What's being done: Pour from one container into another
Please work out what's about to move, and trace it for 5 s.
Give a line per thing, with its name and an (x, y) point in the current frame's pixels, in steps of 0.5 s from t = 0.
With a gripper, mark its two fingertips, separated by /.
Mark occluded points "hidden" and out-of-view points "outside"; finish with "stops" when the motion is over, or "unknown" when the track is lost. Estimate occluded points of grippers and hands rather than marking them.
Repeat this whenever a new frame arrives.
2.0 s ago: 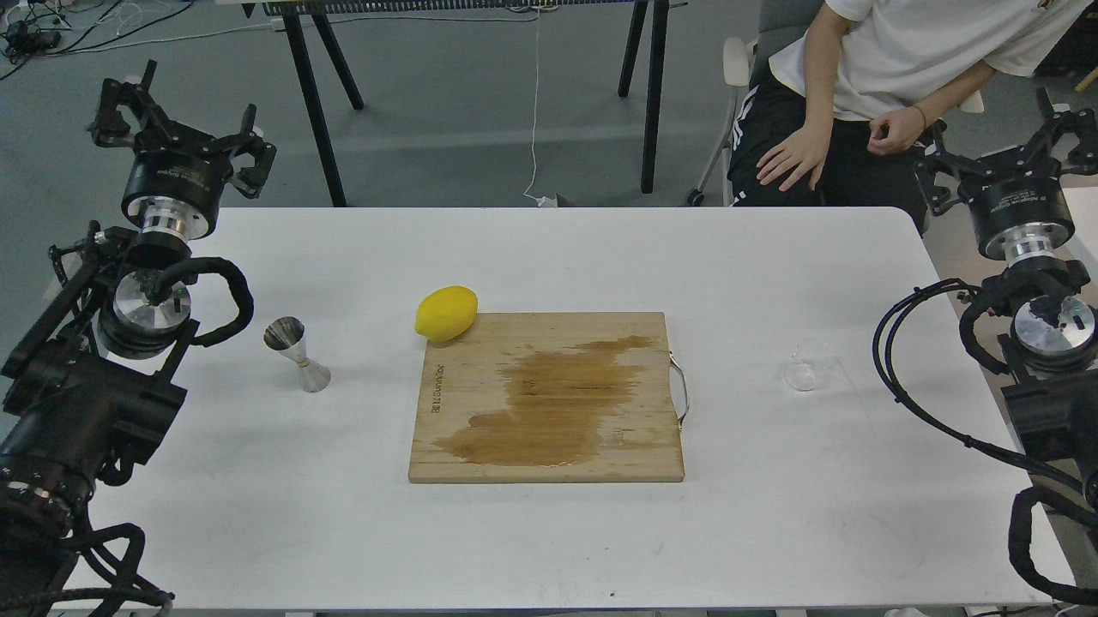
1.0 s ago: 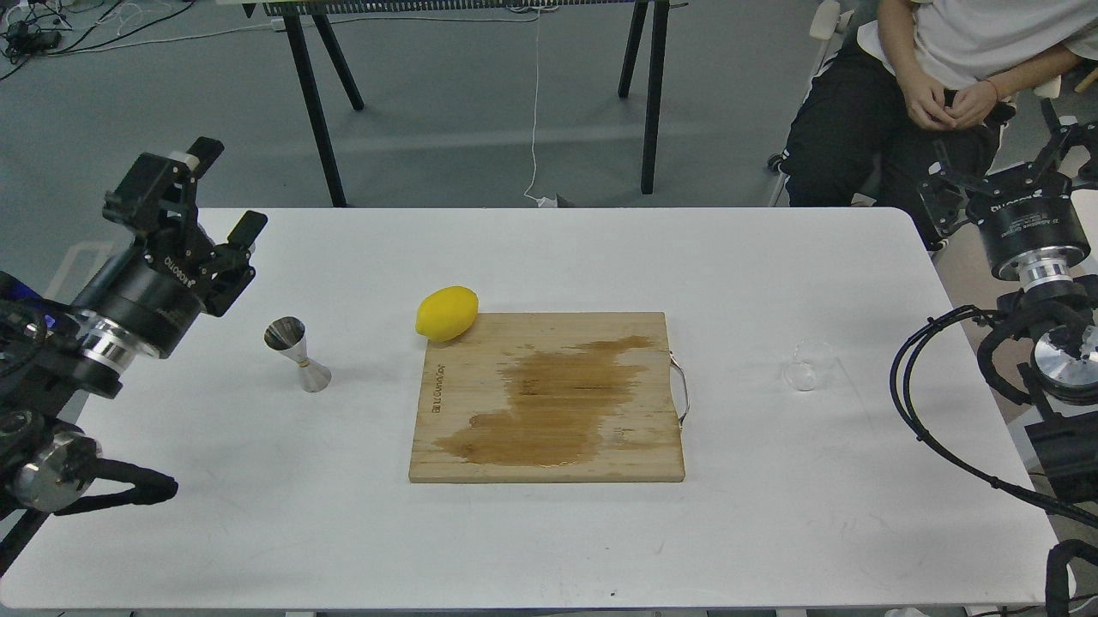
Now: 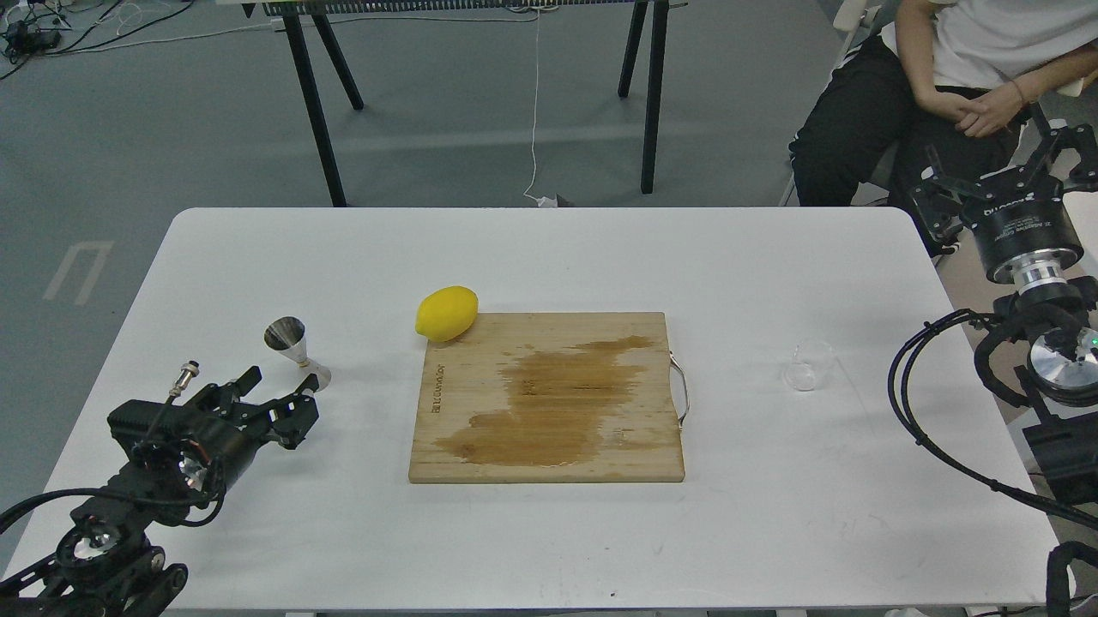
steel jigger: (297, 355) (297, 355) (302, 328) (364, 268) (514, 289) (560, 345) (554, 341) (550, 348) stops
robot's left gripper: (305, 381)/(252, 373) (316, 361)/(287, 358) (298, 347)/(293, 346) (355, 251)/(351, 250) (508, 292)/(505, 290) (561, 358)/(555, 354) (554, 347)/(541, 338) (562, 354)/(535, 334) (575, 354)/(522, 315) (587, 319)/(534, 272) (524, 51)/(471, 70)
robot's right gripper: (1025, 116)/(930, 153) (1027, 116)/(932, 153) (1026, 122)/(932, 159) (1033, 124)/(938, 160) (1051, 130)/(955, 167) (1058, 137)/(962, 174) (1056, 137)/(960, 174) (1056, 137)/(960, 174) (1050, 138)/(955, 176) (1051, 138)/(956, 176) (1094, 123)/(992, 162)

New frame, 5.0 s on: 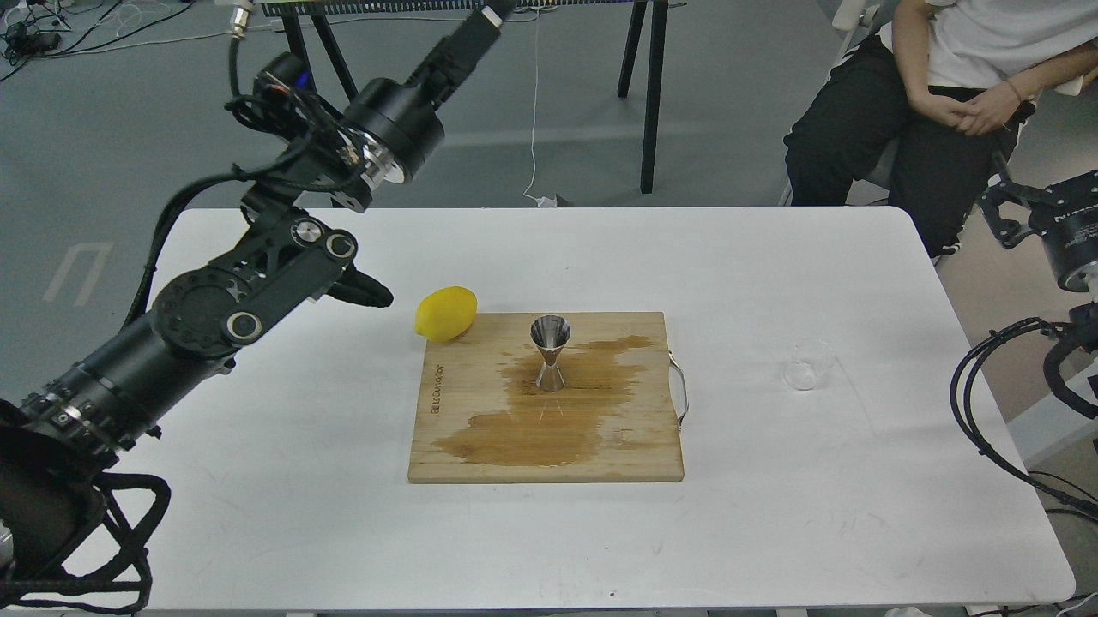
small clear glass cup: (808, 365) (808, 365) (808, 365) (808, 365) (808, 365) (808, 365) (808, 365) (810, 363) (784, 316) (712, 278) (619, 286)
robot's left gripper: (520, 46)/(468, 67) outside/(318, 47) (231, 59)/(306, 113) (229, 64)/(304, 117) (224, 72)/(298, 124) (226, 70)/(300, 123) (225, 68)/(300, 121) (225, 69)/(299, 122) (222, 67)/(297, 120) (215, 64)/(290, 118) (200, 60)/(277, 114)
robot's right gripper: (1095, 122)/(993, 161) (1089, 144)/(984, 176) (1017, 354)/(928, 365) (891, 385)/(820, 400) (868, 373)/(803, 381) (839, 354)/(789, 360) (826, 356)/(783, 360) (820, 364)/(786, 366) (802, 351)/(782, 353) (700, 265)/(681, 277) (599, 272)/(588, 293)

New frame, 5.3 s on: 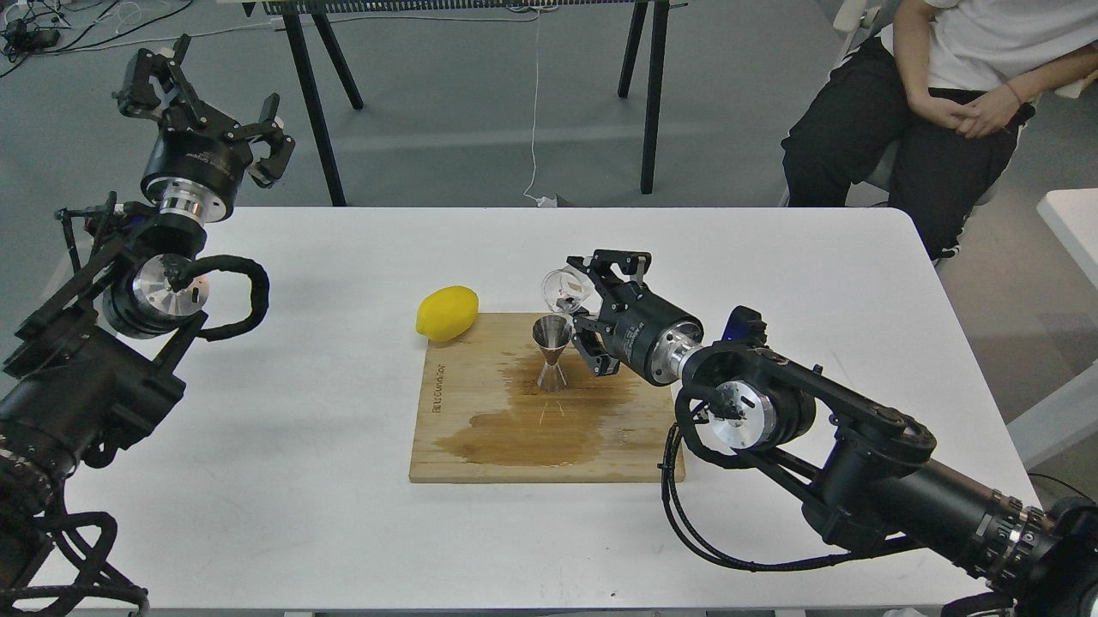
small clear glass cup: (568, 291) (565, 293) (563, 297) (564, 295) (556, 290) (542, 289) (535, 292) (553, 281) (628, 249) (777, 251) (811, 317)
robot's right gripper: (571, 275)/(565, 298) (566, 274)/(565, 296) (563, 283)/(566, 301) (564, 279)/(570, 295) (562, 267)/(569, 282) (543, 281)/(553, 292) (521, 288)/(533, 296) (542, 287)/(555, 293) (603, 216)/(608, 233) (779, 230)/(762, 250) (818, 316)/(796, 322)

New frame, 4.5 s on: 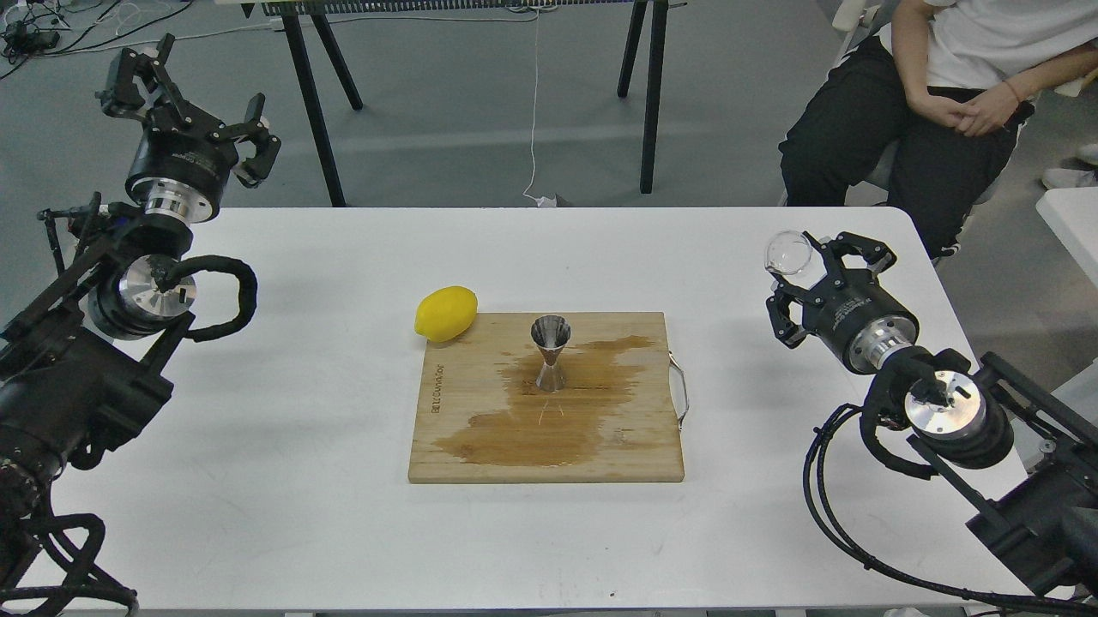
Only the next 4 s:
small clear glass cup: (789, 257) (813, 322) (810, 356) (810, 360) stops
robot's right gripper: (787, 237)/(768, 256) (816, 320)/(794, 325) (812, 356)/(786, 357) (821, 360)/(785, 362) (816, 360)/(790, 361) (823, 359)/(784, 360) (837, 360)/(775, 363) (874, 220)/(801, 237) unknown

